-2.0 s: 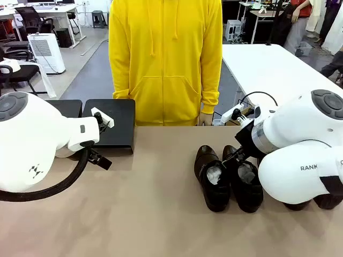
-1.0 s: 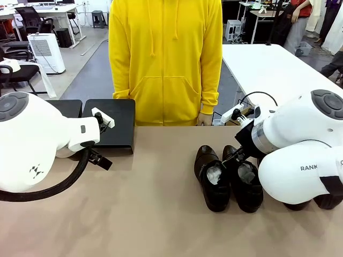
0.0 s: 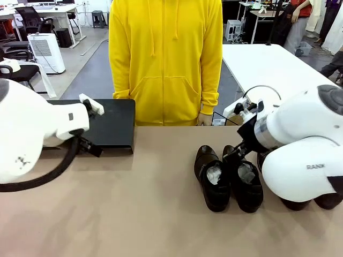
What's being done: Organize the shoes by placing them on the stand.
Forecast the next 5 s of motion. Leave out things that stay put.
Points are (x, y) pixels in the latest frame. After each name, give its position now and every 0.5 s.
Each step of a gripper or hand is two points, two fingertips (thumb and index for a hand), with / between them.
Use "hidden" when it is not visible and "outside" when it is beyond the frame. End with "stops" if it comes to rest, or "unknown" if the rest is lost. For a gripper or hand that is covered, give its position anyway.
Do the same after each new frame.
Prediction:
black leather shoe: (212, 178) (212, 178) (212, 178) (212, 178) (211, 177) (200, 145) (183, 92) (176, 82) (175, 81) (179, 71) (180, 67)
brown shoe brush: hidden hidden hidden hidden hidden hidden hidden hidden (153, 69) (168, 62) (168, 60)
hand on the left: outside outside outside outside outside outside outside outside (155, 65)/(153, 74) (172, 55)/(175, 54) (175, 53)/(179, 49)
hand on the right: (199, 126)/(204, 131) (199, 126)/(204, 131) (196, 119)/(199, 124) (200, 139)/(217, 151) (199, 159)/(226, 167) (193, 132)/(214, 142) (185, 77)/(193, 95) (178, 67)/(183, 89) (178, 65)/(181, 90) (191, 60)/(182, 83) (196, 57)/(182, 79)
robot's left gripper: (101, 155)/(80, 142) (85, 124)/(62, 112) (56, 112)/(30, 102) (56, 111)/(30, 102) outside outside stops
robot's right gripper: (244, 145)/(226, 159) (263, 112)/(240, 126) (287, 103)/(263, 114) (287, 110)/(263, 121) outside/(329, 103) outside/(333, 103) outside/(332, 103) outside/(322, 112) (337, 127)/(308, 121) (335, 134)/(306, 128) (322, 162)/(297, 160)

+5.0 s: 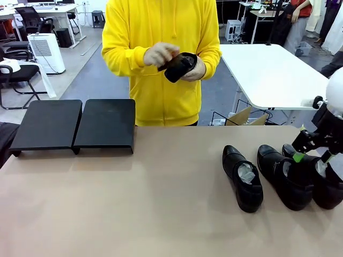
black leather shoe: (180, 67) (183, 65) (186, 61) (188, 57) (187, 58) (185, 58) (184, 59) (188, 66) (189, 65) (184, 69) (179, 74)
black leather shoe: (286, 177) (286, 177) (286, 177) (286, 177) (286, 177) (286, 177) (286, 177) (285, 177) (270, 152) (245, 154) (221, 156)
brown shoe brush: (168, 60) (177, 54) (175, 53) (173, 53) (172, 54) (171, 56) (169, 57) (176, 57) (178, 56) (174, 61) (169, 65)
hand on the left: (175, 53)/(179, 49) (183, 46)/(188, 42) (181, 44)/(185, 40) (178, 43)/(181, 38) (176, 44)/(180, 42) (175, 46)/(180, 47) (174, 49)/(180, 52) (182, 48)/(187, 45) (183, 49)/(188, 46) (177, 53)/(182, 54) (172, 57)/(176, 62)
hand on the right: (196, 57)/(182, 79) (198, 55)/(184, 77) (202, 54)/(185, 74) (203, 54)/(185, 71) (202, 54)/(185, 70) (201, 53)/(185, 69) (200, 52)/(185, 69) (198, 52)/(189, 78) (202, 53)/(190, 78) (196, 58)/(190, 80) (190, 64)/(190, 82)
robot's right gripper: (322, 162)/(297, 160) (318, 168)/(299, 167) (316, 174)/(297, 173) (312, 174)/(294, 173) (309, 177)/(291, 176) (307, 180)/(291, 179) (302, 183)/(298, 183) (301, 182)/(299, 182) (285, 159)/(284, 159) (285, 161)/(284, 161) (249, 159)/(248, 159)

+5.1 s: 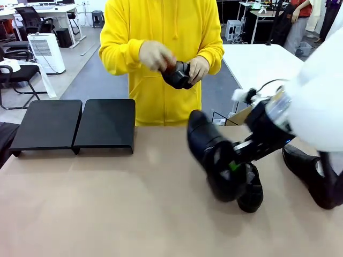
black leather shoe: (178, 75) (180, 83) (183, 84) (181, 87) (180, 87) (179, 88) (179, 91) (180, 94) (182, 90) (189, 81) (202, 73)
black leather shoe: (216, 156) (176, 176) (171, 177) (170, 182) stops
brown shoe brush: (168, 66) (172, 78) (176, 80) (174, 75) (174, 77) (174, 76) (175, 79) (176, 84) (180, 76) (174, 85) (182, 64)
hand on the left: (170, 58)/(175, 64) (178, 70)/(183, 76) (182, 73)/(188, 79) (182, 68)/(188, 72) (181, 68)/(187, 72) (182, 69)/(188, 73) (182, 72)/(188, 77) (181, 76)/(187, 82) (188, 69)/(193, 73) (176, 78)/(179, 92) (183, 57)/(183, 60)
hand on the right: (189, 65)/(190, 82) (188, 70)/(189, 86) (189, 71)/(190, 87) (190, 71)/(192, 87) (189, 71)/(192, 87) (188, 70)/(193, 88) (188, 72)/(197, 88) (188, 74)/(201, 88) (192, 70)/(198, 89) (195, 68)/(199, 87) (205, 62)/(188, 82)
robot's left gripper: outside outside outside outside outside outside outside outside outside (25, 111)/outside (49, 111)/(18, 114)
robot's right gripper: (236, 166)/(235, 166) (189, 187)/(188, 186) (181, 188)/(180, 188) (184, 193)/(173, 191) (190, 190)/(167, 187) (193, 193)/(168, 190) (192, 191)/(167, 188) (192, 191)/(167, 188) (209, 182)/(182, 180) (254, 136)/(225, 124) (259, 132)/(230, 117)

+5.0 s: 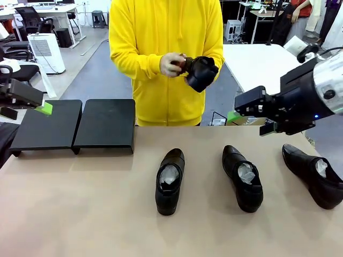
black leather shoe: (202, 73) (209, 72) (216, 70) (216, 67) (222, 70) (220, 70) (216, 68) (210, 69) (215, 71) (218, 71) (218, 71)
black leather shoe: (169, 182) (169, 182) (169, 182) (169, 182) (169, 182) (169, 182) (169, 182) (170, 181) (168, 181) (140, 144) (112, 115)
brown shoe brush: (182, 64) (188, 64) (194, 63) (193, 63) (186, 64) (187, 64) (189, 63) (194, 61) (189, 69) stops
hand on the left: (183, 57)/(183, 60) (189, 55)/(191, 61) (195, 53)/(198, 62) (195, 55)/(197, 66) (188, 55)/(191, 63) (190, 55)/(194, 59) (193, 54)/(199, 54) (201, 52)/(208, 50) (196, 60)/(202, 59) stops
hand on the right: (205, 62)/(188, 82) (206, 62)/(191, 81) (206, 62)/(193, 80) (205, 62)/(196, 80) (215, 59)/(205, 81) (215, 58)/(208, 83) (214, 56)/(209, 87) (213, 57)/(209, 87) (211, 61)/(216, 87) (213, 60)/(217, 88) (214, 59)/(216, 88)
robot's left gripper: (49, 111)/(18, 114) (93, 130)/(62, 131) (156, 184)/(127, 178) (183, 188)/(155, 177) (199, 195)/(171, 185) (201, 188)/(173, 180) (198, 190)/(175, 185) (189, 187)/(180, 185) (181, 186)/(180, 185) (175, 166)/(173, 166) (104, 102)/(103, 102)
robot's right gripper: (259, 132)/(230, 117) (331, 107)/(297, 90) (341, 101)/(307, 82) (339, 103)/(304, 84) stops

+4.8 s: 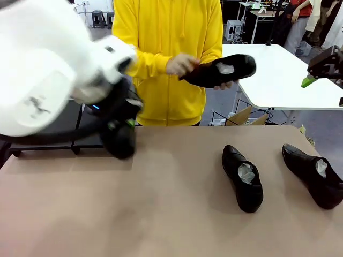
black leather shoe: (220, 71) (217, 71) (214, 72) (212, 72) (214, 69) (216, 67) (216, 69) (212, 75) (209, 80) (204, 81) (199, 82)
black leather shoe: (118, 117) (102, 113) (86, 110) (78, 108) (81, 110) (84, 111) (87, 114) (89, 116) stops
brown shoe brush: (189, 71) (191, 68) (194, 65) (196, 64) (197, 64) (198, 64) (195, 63) (191, 64) (193, 69) (181, 74) (165, 80)
hand on the left: (194, 63)/(199, 62) (198, 59)/(203, 58) (201, 56)/(208, 54) (204, 54)/(210, 53) (203, 55)/(208, 57) (203, 55)/(206, 60) (200, 54)/(204, 57) (198, 55)/(204, 52) (201, 60)/(207, 60) (187, 67)/(192, 69) (168, 73)/(173, 80)
hand on the right: (214, 59)/(217, 88) (214, 59)/(216, 87) (214, 58)/(216, 87) (213, 58)/(213, 86) (211, 59)/(206, 84) (210, 60)/(200, 83) (208, 60)/(196, 82) (208, 61)/(199, 85) (208, 65)/(206, 94) (204, 66)/(204, 93) (198, 66)/(201, 88)
robot's left gripper: (134, 124)/(132, 124) (86, 97)/(85, 97) (80, 104)/(78, 104) (87, 113)/(86, 112) (91, 112)/(90, 111) (93, 113)/(92, 113) (93, 115)/(92, 115) (94, 119)/(91, 118) (99, 116)/(85, 113) (100, 111)/(81, 108) (100, 113)/(82, 110)

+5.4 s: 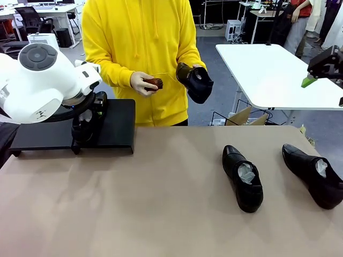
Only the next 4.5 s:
black leather shoe: (195, 82) (200, 119) (206, 156) (209, 178) stops
black leather shoe: (243, 178) (243, 178) (243, 178) (243, 178) (243, 178) (243, 178) (243, 178) (243, 178) (244, 170) (219, 114)
brown shoe brush: (153, 84) (149, 86) (145, 89) (144, 90) (146, 91) (149, 89) stops
hand on the left: (153, 78)/(157, 88) (149, 80)/(151, 91) (145, 82)/(144, 94) (144, 84)/(142, 96) (146, 84)/(146, 96) (148, 83)/(151, 94) (150, 83)/(153, 94) (150, 83)/(150, 95) (148, 82)/(147, 95) (150, 82)/(151, 94)
hand on the right: (194, 66)/(198, 85) (199, 103)/(208, 118) (204, 139)/(218, 151) (206, 156)/(224, 167) (199, 135)/(211, 143) (191, 120)/(195, 124) (199, 116)/(202, 120) (221, 135)/(240, 143) (230, 154)/(260, 164) (208, 104)/(217, 119)
robot's left gripper: (100, 112)/(82, 110) (114, 119)/(94, 116) (108, 133)/(86, 132) (91, 135)/(68, 136) (95, 136)/(72, 136) stops
robot's right gripper: (339, 103)/(305, 84) (339, 103)/(304, 84) (339, 103)/(304, 84) (335, 112)/(301, 94) (313, 147)/(282, 132) (314, 151)/(283, 137) outside/(325, 139) outside/(329, 140) stops

